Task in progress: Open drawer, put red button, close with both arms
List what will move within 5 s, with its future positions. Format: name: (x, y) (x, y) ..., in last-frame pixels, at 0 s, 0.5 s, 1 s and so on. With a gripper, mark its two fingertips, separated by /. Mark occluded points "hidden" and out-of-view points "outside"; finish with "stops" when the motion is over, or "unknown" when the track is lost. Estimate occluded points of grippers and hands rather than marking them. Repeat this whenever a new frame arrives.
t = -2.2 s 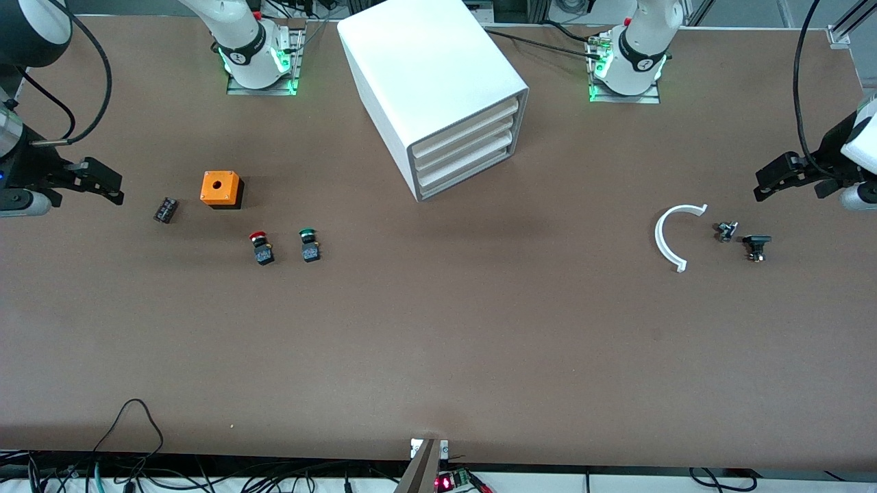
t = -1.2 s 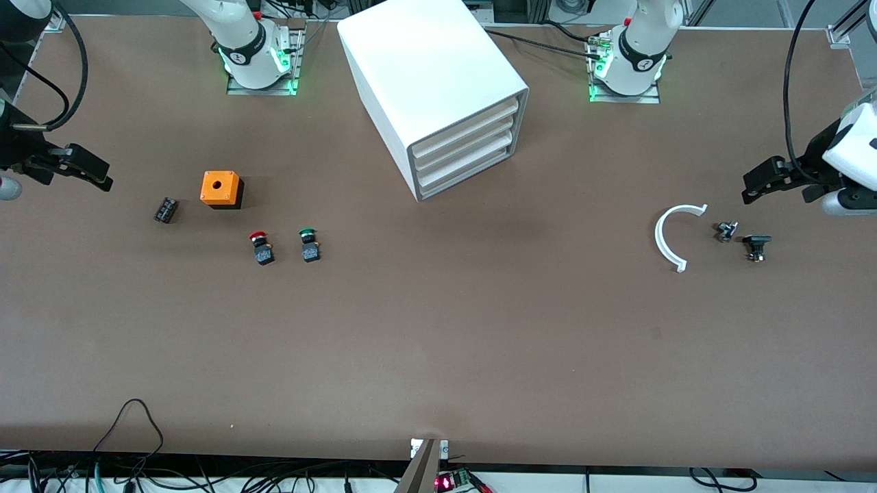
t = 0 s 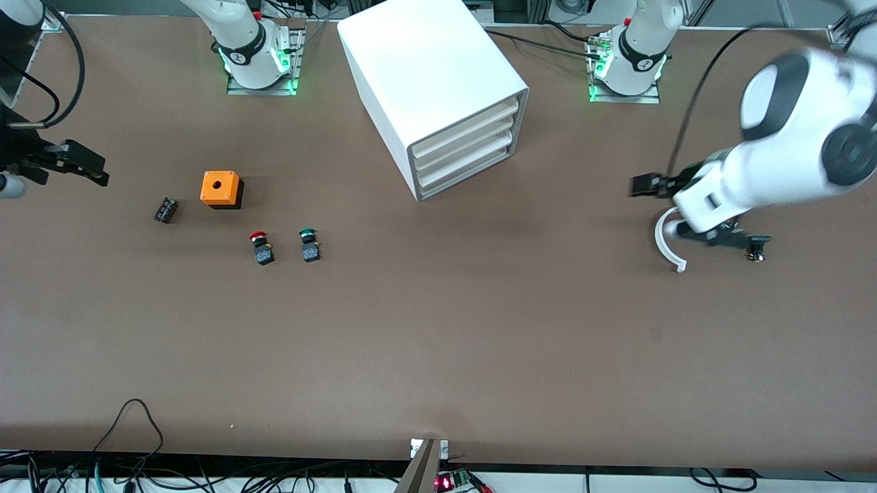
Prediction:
red push button: (262, 248) (262, 248) (262, 248) (262, 248) (262, 248) (262, 248) (262, 248) (262, 248) (261, 249) (260, 250) (287, 252)
white drawer: (444, 110) (444, 110) (444, 110) (444, 110) (448, 117) (457, 131) (467, 146) (477, 161) (482, 168) stops
robot's left gripper: (635, 192)/(678, 199) (518, 191)/(543, 197) (470, 142)/(491, 152) (461, 135)/(479, 143) (464, 137)/(471, 140) (495, 179)/(500, 180) (518, 208)/(530, 211) (618, 200)/(651, 215) (714, 185)/(767, 201) (741, 177)/(797, 186) (743, 177)/(800, 182)
robot's right gripper: (48, 180)/(104, 181) (85, 178)/(137, 178) (125, 216)/(173, 213) (191, 248)/(232, 241) (226, 250)/(263, 239) (238, 262)/(272, 248) (241, 265)/(274, 251) (247, 264)/(274, 253) (253, 263)/(267, 257) (253, 271)/(268, 265) (263, 276)/(280, 265)

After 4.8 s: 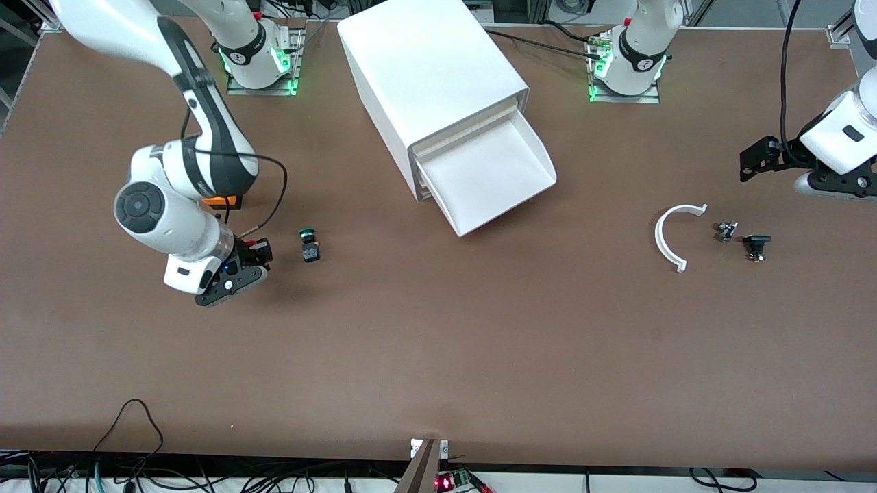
red push button: (259, 251) (319, 253) (397, 225) (460, 196) (473, 188) (477, 183) (478, 183) (478, 183) (473, 175) (465, 164) (459, 155)
white drawer: (482, 168) (482, 168) (482, 168) (482, 168) (482, 168) (482, 168) (482, 168) (482, 168) (477, 161) (469, 149) (460, 137)
robot's left gripper: (743, 177)/(800, 183) (743, 177)/(799, 182) (743, 177)/(799, 182) (742, 177)/(798, 182) (742, 177)/(797, 182) (740, 178)/(795, 183) (735, 181)/(789, 185) (673, 212)/(720, 214) (574, 232)/(613, 228) (528, 223)/(564, 219) (485, 177)/(522, 180)
robot's right gripper: (248, 276)/(264, 268) (313, 265)/(328, 249) (422, 231)/(430, 212) (483, 207)/(482, 189) (485, 193)/(478, 177) (490, 188)/(483, 173) (499, 191)/(491, 155) (423, 230)/(446, 190) (289, 265)/(337, 254) (171, 237)/(219, 243) (83, 204)/(133, 217)

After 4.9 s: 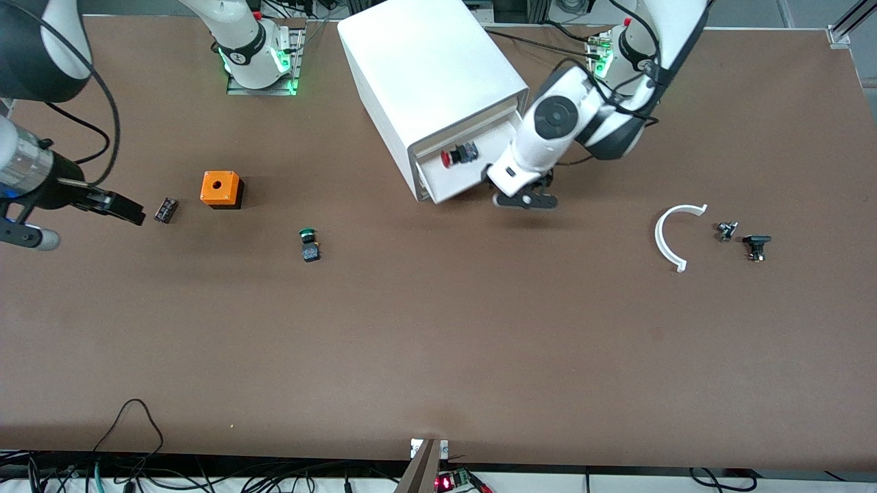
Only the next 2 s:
white drawer: (462, 140) (454, 126) (445, 112) stops
robot's left gripper: (493, 187)/(529, 189) (476, 155)/(511, 161) (544, 225)/(583, 224) (679, 212)/(729, 218) (737, 180)/(792, 189)
robot's right gripper: (93, 207)/(141, 220) (61, 185)/(114, 193) (68, 180)/(123, 186) (73, 168)/(127, 173) (72, 166)/(126, 169)

